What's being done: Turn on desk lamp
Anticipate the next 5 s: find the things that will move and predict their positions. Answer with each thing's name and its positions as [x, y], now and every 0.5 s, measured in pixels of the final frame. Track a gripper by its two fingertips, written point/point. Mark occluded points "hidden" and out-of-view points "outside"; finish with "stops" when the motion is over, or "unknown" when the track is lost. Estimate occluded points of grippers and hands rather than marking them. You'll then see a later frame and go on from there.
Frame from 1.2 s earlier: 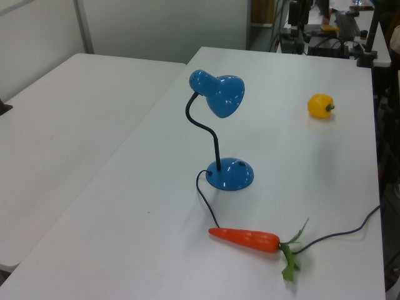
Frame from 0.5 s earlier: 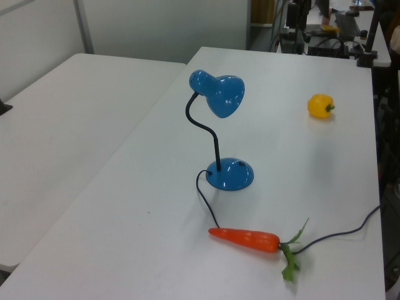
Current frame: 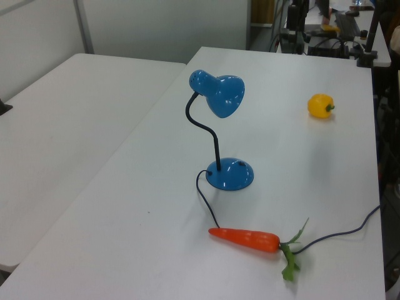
gripper: [301, 31]/[293, 42] [297, 42]/[296, 45] [294, 62]/[294, 62] [282, 101]/[282, 101] [267, 131]/[267, 131] [249, 143]/[249, 143] [246, 153]/[246, 153] [243, 157]/[243, 158] [242, 159]/[242, 159] [239, 159]/[239, 159] [239, 160]/[239, 160]

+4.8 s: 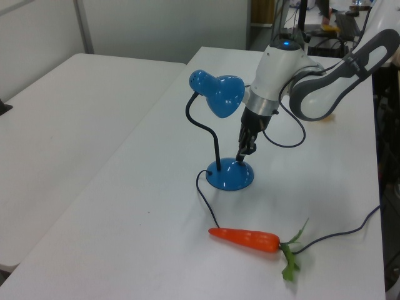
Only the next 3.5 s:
gripper: [239, 159]/[239, 160] [239, 161]/[239, 161] [238, 162]/[238, 162] [238, 162]/[238, 162] [257, 147]/[257, 147] [282, 89]/[282, 89] [292, 50]/[289, 53] [301, 36]/[290, 47]

